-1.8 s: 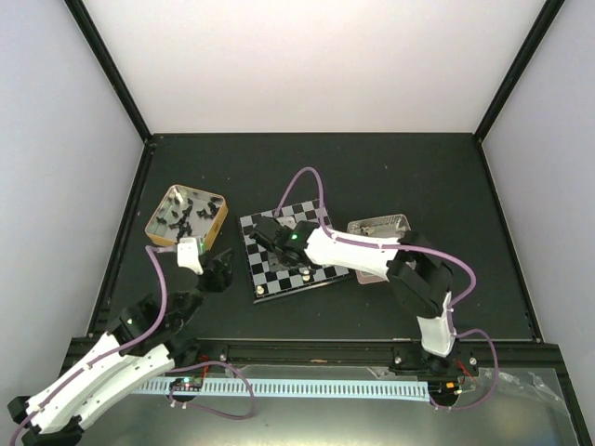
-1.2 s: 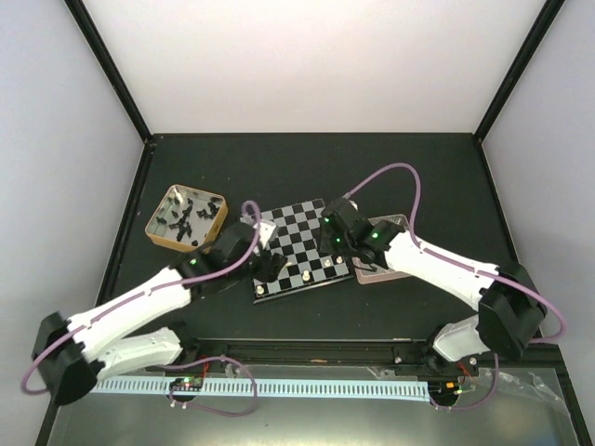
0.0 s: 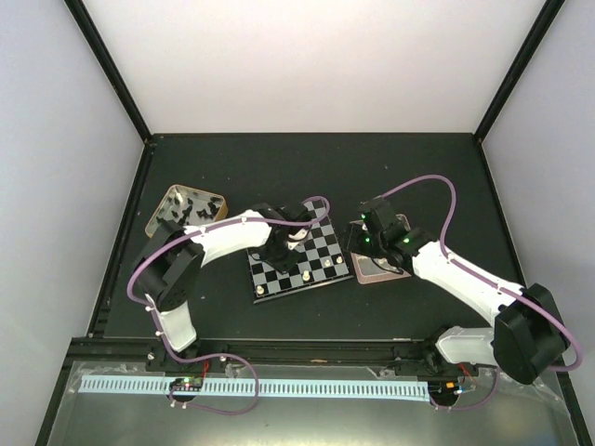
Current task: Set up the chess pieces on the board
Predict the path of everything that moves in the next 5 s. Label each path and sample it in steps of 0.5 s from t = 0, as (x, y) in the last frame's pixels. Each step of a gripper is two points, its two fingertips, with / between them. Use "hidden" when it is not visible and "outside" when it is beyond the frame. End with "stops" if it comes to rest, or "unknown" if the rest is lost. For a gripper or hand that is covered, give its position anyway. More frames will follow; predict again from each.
white chess bishop: hidden hidden (311, 250) (311, 250) (312, 250) hidden hidden hidden hidden hidden (318, 275)
left gripper: (292, 266)/(285, 270) (291, 264)/(284, 269) (300, 256)/(296, 261) (310, 249)/(309, 254) (309, 246)/(306, 256) (285, 237)/(282, 247) (265, 230)/(262, 239) stops
right gripper: (344, 241)/(347, 251) (338, 236)/(341, 249) (325, 237)/(328, 250) (313, 243)/(315, 251) (311, 247)/(312, 252) (314, 260)/(318, 264) (313, 271)/(319, 273) (311, 274)/(319, 275) (311, 274)/(320, 275) (309, 271)/(319, 272) (308, 268)/(318, 270)

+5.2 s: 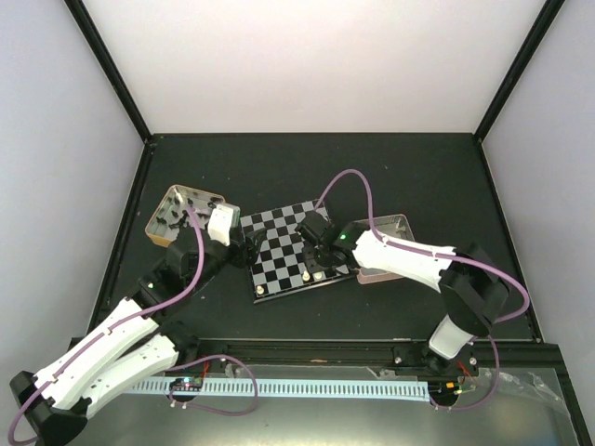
left gripper: (267, 229)/(262, 238) (252, 222)/(250, 232) (250, 220)/(248, 231) (251, 221)/(249, 231) (251, 221)/(249, 231) (254, 226)/(251, 235) (254, 227)/(251, 236) (256, 228)/(253, 237) (262, 230)/(259, 239) (275, 231)/(271, 241) (291, 231)/(286, 241)
right gripper: (308, 267)/(318, 269) (295, 274)/(306, 276) (297, 277)/(307, 279) (319, 259)/(328, 262) (341, 241)/(349, 246) (361, 233)/(369, 237) (358, 232)/(366, 236) (360, 233)/(365, 236) (364, 232)/(368, 237) (348, 231)/(350, 236) (321, 236)/(322, 241)

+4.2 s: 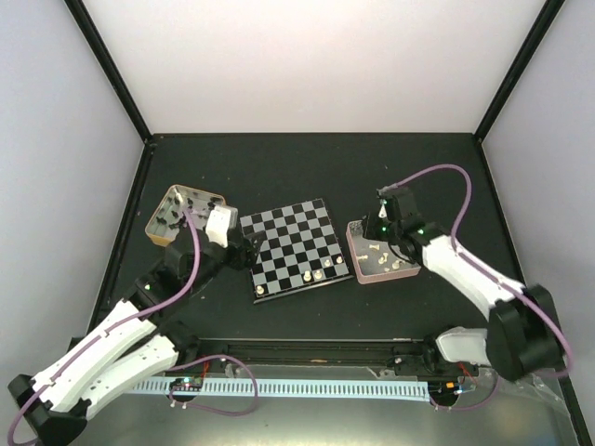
white chess knight: hidden hidden (301, 242) (300, 241) hidden hidden (282, 263) hidden hidden hidden (273, 286)
left gripper: (266, 231)/(262, 241) (282, 231)/(278, 241) (299, 231)/(293, 241) (302, 235)/(299, 240) (301, 237)/(299, 240) (298, 238)/(297, 240) (287, 253)/(285, 259) (281, 271)/(276, 276) (278, 285)/(271, 288) (278, 289)/(269, 290) (279, 282)/(268, 284)
right gripper: (363, 229)/(365, 233) (336, 233)/(338, 239) (310, 238)/(310, 244) (299, 239)/(299, 245) (296, 238)/(296, 245) (301, 232)/(296, 247) (324, 228)/(325, 245) (336, 229)/(340, 246) (341, 231)/(344, 248) stops

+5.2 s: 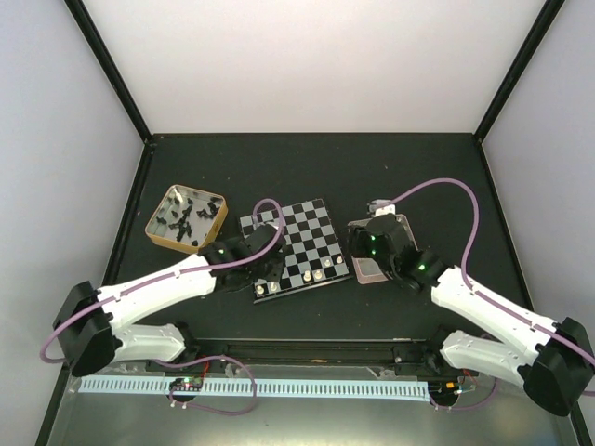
white chess pawn: hidden hidden hidden hidden hidden (321, 232) (298, 251) hidden (261, 255) hidden hidden
left gripper: (280, 276)/(269, 279) (270, 261)/(262, 267) (261, 247)/(256, 254) (256, 235)/(254, 245) (271, 237)/(268, 246) (287, 238)/(283, 247) (301, 244)/(296, 251) (297, 245)/(295, 249) (277, 248)/(275, 254) (262, 263)/(257, 268) (262, 274)/(255, 278)
right gripper: (349, 232)/(351, 250) (352, 233)/(356, 246) (356, 234)/(361, 242) (357, 234)/(363, 238) (344, 226)/(347, 231) (321, 231)/(322, 235) (298, 249)/(298, 254) (296, 244)/(294, 254) (307, 236)/(308, 254) (320, 233)/(325, 252) (326, 233)/(331, 253)

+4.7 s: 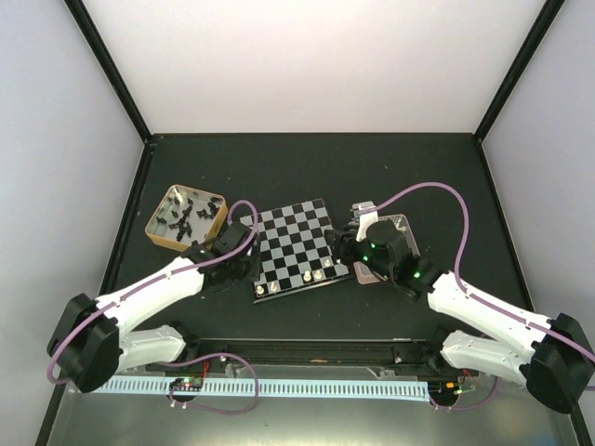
left gripper: (260, 273)/(255, 277) (263, 275)/(256, 279) (265, 278)/(257, 281) (255, 260)/(250, 265) (246, 242)/(243, 249) (240, 230)/(238, 239) stops
right gripper: (325, 232)/(330, 253) (327, 233)/(331, 253) (328, 233)/(332, 254) (343, 239)/(348, 253) (357, 245)/(364, 252) (366, 248)/(374, 251) (364, 249)/(372, 253) (362, 250)/(370, 254) (361, 253)/(370, 256) (361, 251)/(369, 254) (360, 247)/(367, 250)

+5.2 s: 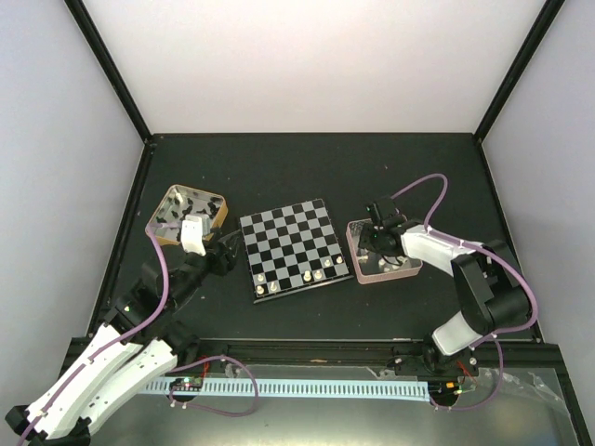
left gripper: (242, 230)/(239, 239) (242, 230)/(239, 239) (242, 230)/(239, 239) (246, 231)/(243, 240) (267, 237)/(264, 244) (288, 242)/(285, 249) (296, 244)/(293, 251) (295, 245)/(294, 249) (292, 247)/(290, 251) (284, 259)/(281, 262) (276, 270)/(271, 273)
right gripper: (359, 245)/(365, 249) (359, 247)/(366, 250) (359, 249)/(366, 252) (355, 244)/(360, 248) (336, 240)/(339, 244) (317, 237)/(318, 243) (293, 247)/(294, 253) (290, 247)/(291, 253) (294, 244)/(295, 256) (310, 240)/(312, 256) (325, 236)/(329, 256)

